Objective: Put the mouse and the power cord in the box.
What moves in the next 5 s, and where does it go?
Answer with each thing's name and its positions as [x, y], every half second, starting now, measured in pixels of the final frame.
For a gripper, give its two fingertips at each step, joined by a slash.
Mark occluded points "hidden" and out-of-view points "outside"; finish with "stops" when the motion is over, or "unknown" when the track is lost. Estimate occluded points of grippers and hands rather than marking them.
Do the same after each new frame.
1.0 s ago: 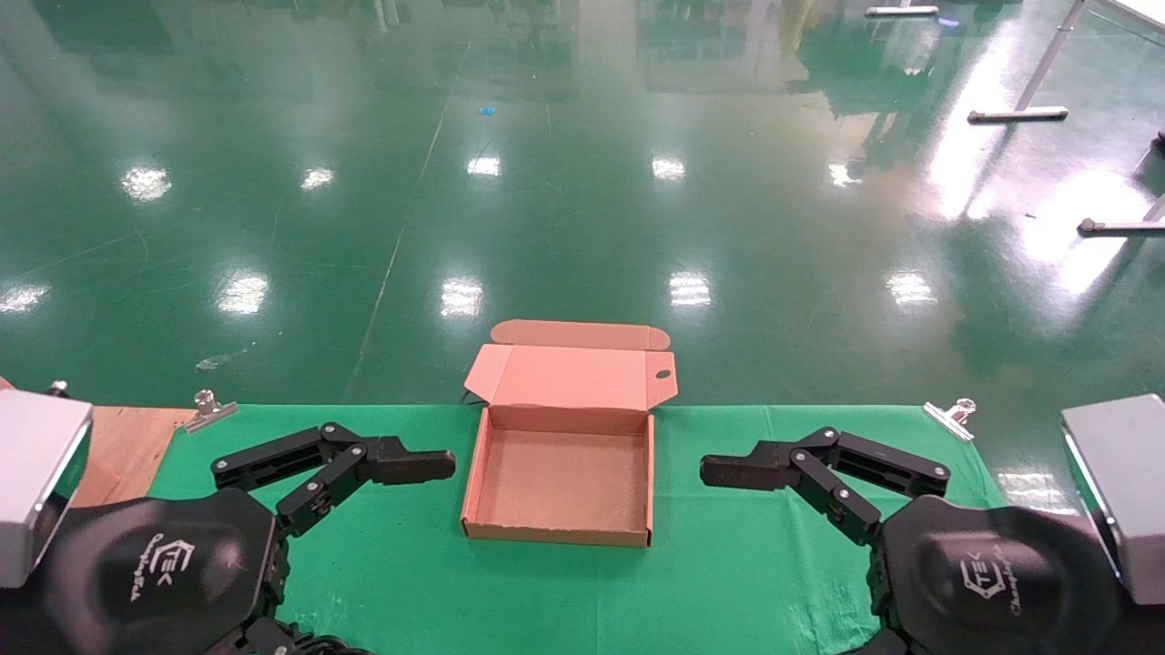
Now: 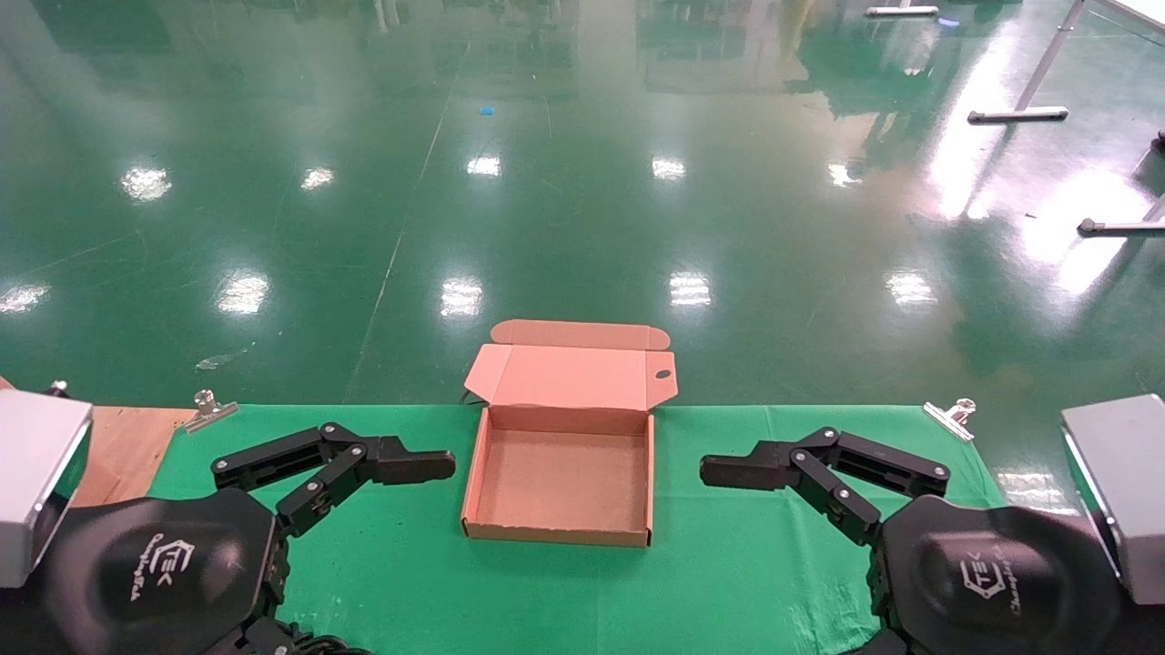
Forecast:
black bundled power cord: [300, 650] [300, 650] [300, 650] [300, 650] [300, 650] [300, 650] [294, 651] [289, 639] [284, 619] [339, 409] [442, 348]
black wired mouse: hidden hidden hidden hidden [1001, 653] [1001, 653] [1001, 653] [993, 648] [979, 640] [812, 438] [648, 429]
robot's left gripper: [431, 653]/[435, 486] outside/[455, 523] outside/[392, 601] outside/[326, 593] outside/[325, 607] outside/[321, 621] outside/[324, 641] outside [311, 609]/[315, 594] [370, 422]/[373, 408] [459, 359]/[460, 346]
robot's right gripper: outside/[713, 519] outside/[708, 576] outside/[813, 650] outside/[842, 614] outside/[836, 609] outside/[841, 617] outside/[839, 632] outside [838, 602]/[834, 595] [734, 436]/[731, 429] [627, 370]/[625, 363]

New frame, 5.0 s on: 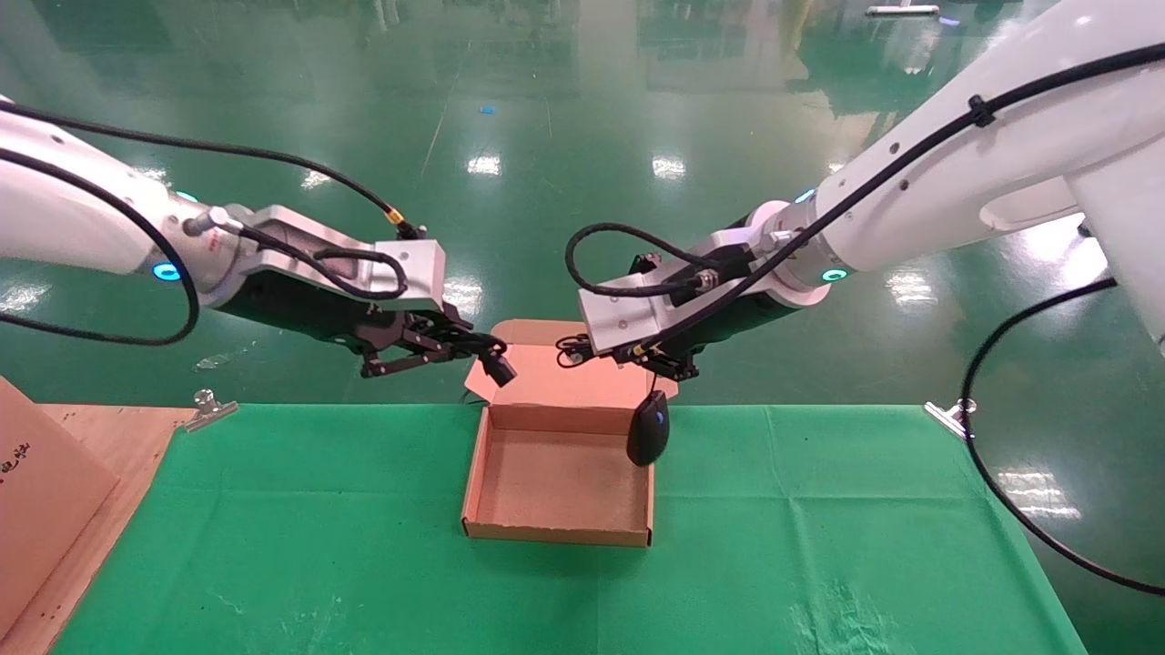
black bundled power cord: [442, 348] [496, 374] [549, 425] [561, 461] stops
black wired mouse: [648, 429] [679, 418] [697, 430] [692, 455] [632, 459] [562, 469] [536, 480] [542, 488] stops
robot's left gripper: [459, 359]/[460, 346] [512, 376]/[512, 364] [566, 436]/[564, 425] [577, 458]/[574, 444] [532, 444]/[523, 413] [409, 484]/[389, 433] [442, 616]/[426, 543] [446, 628]/[429, 553] [445, 625]/[428, 550] [458, 618]/[439, 542] [485, 598]/[463, 516]
robot's right gripper: [627, 370]/[625, 363] [642, 351]/[640, 345] [669, 372]/[667, 366] [662, 392]/[660, 386] [605, 392]/[603, 386] [519, 413]/[517, 407] [528, 439]/[526, 434] [565, 447]/[563, 440] [566, 452]/[561, 435] [568, 495]/[559, 450] [552, 564]/[561, 489]

